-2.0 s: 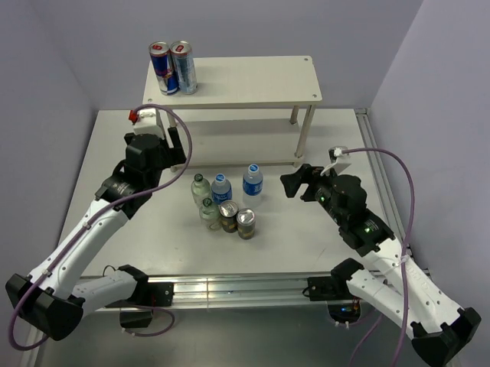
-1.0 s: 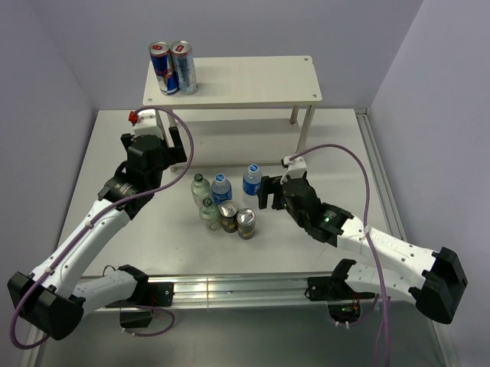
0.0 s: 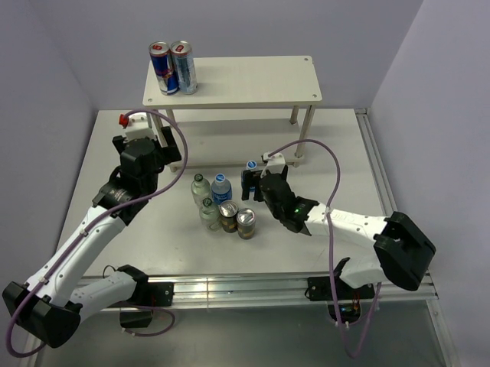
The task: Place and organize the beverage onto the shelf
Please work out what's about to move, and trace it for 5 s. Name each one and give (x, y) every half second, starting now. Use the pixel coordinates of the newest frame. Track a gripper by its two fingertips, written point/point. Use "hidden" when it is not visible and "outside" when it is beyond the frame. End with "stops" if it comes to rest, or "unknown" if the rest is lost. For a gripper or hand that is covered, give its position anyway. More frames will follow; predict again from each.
blue-labelled plastic bottle: (251, 183) (251, 183) hidden (278, 92) (281, 59) (285, 53) (289, 51) stops
robot's right gripper: (243, 183)/(267, 179) (240, 180)/(261, 178) (253, 172)/(269, 170) (265, 91)/(288, 91) (269, 59)/(290, 59) (281, 52)/(301, 54) (270, 65)/(299, 68) (267, 92)/(296, 93) (227, 167)/(255, 161) (212, 180)/(238, 173) (216, 182)/(228, 179)

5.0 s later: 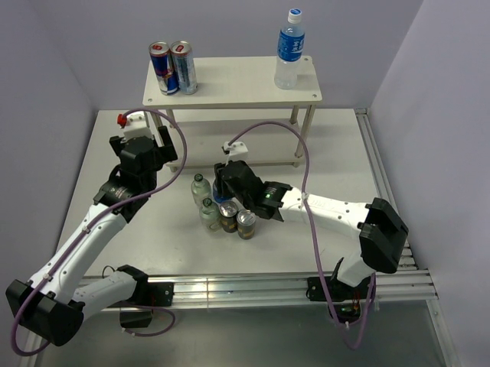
blue-labelled plastic bottle: (223, 193) (224, 190) (228, 139) (257, 92) (257, 68) (262, 58) (260, 59) stops
robot's right gripper: (216, 182)/(228, 179) (219, 177)/(229, 174) (223, 123)/(235, 121) (251, 58)/(265, 58) (250, 38)/(264, 37) (259, 23)/(273, 24) (254, 26)/(267, 27) (244, 35)/(270, 37) (235, 53)/(269, 54) (242, 119)/(276, 119) (240, 216)/(268, 209)

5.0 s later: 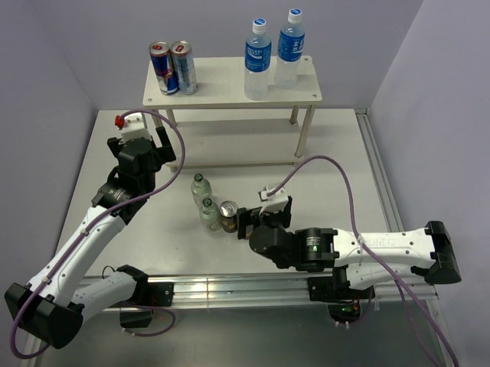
black and yellow can: (246, 224) (246, 224) hidden hidden hidden hidden hidden hidden hidden (277, 138) (277, 138)
robot's right gripper: (238, 213)/(267, 205) (237, 232)/(263, 225) (239, 216)/(264, 212) (243, 213)/(260, 209) (264, 162)/(281, 164) (264, 138)/(280, 140) (269, 129)/(284, 133) (269, 129)/(284, 133) (269, 132)/(292, 137) (264, 143)/(289, 146) (241, 180)/(267, 176)

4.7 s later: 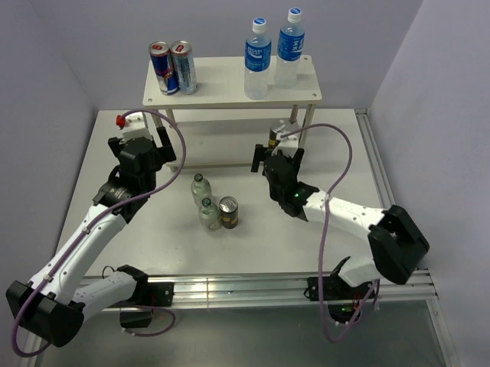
black and yellow can: (229, 213) (229, 213) (229, 213) hidden hidden hidden hidden hidden hidden (253, 138) (253, 138)
robot's right gripper: (259, 154)/(285, 157) (231, 199)/(256, 192) (221, 221)/(245, 209) (221, 211)/(239, 205) (235, 192)/(252, 189) (241, 145)/(258, 145) (245, 136)/(261, 137) (245, 135)/(264, 137) (244, 140)/(266, 142) (240, 156)/(266, 157) (207, 224)/(234, 216)

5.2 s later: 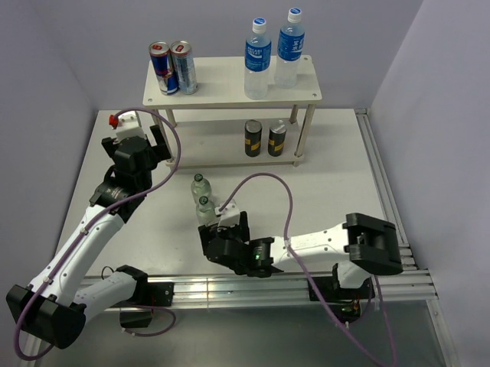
green-capped glass bottle: (207, 213) (207, 213) hidden hidden hidden hidden hidden hidden hidden (216, 135) (216, 135)
robot's left gripper: (128, 148)/(159, 140) (128, 148)/(159, 140) (139, 153)/(168, 144) (170, 189)/(197, 182) (179, 199)/(205, 194) (192, 197)/(214, 194) (192, 195)/(211, 192) (183, 203)/(201, 199) (183, 204)/(201, 199) (182, 204)/(200, 200) (177, 195)/(196, 191)
robot's right gripper: (204, 233)/(230, 224) (196, 223)/(221, 215) (209, 209)/(228, 205) (233, 195)/(253, 193) (232, 165)/(253, 164) (225, 154)/(245, 152) (214, 146)/(234, 143) (209, 140)/(227, 139) (205, 138)/(228, 137) (205, 140)/(229, 138) (219, 148)/(247, 147)

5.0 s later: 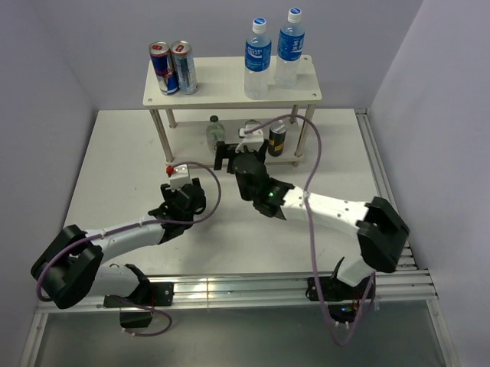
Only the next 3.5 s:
robot's left gripper: (177, 195)/(196, 191) (186, 157)/(205, 154) (192, 146)/(210, 143) (189, 143)/(210, 139) (183, 152)/(207, 146) (189, 160)/(215, 156) (141, 152)/(175, 149) (140, 164)/(173, 163)
robot's right gripper: (219, 148)/(247, 147) (267, 172)/(294, 174) (293, 178)/(319, 183) (293, 180)/(319, 185) (291, 181)/(318, 186) (287, 183)/(314, 186) (289, 161)/(321, 161) (297, 165)/(330, 162)

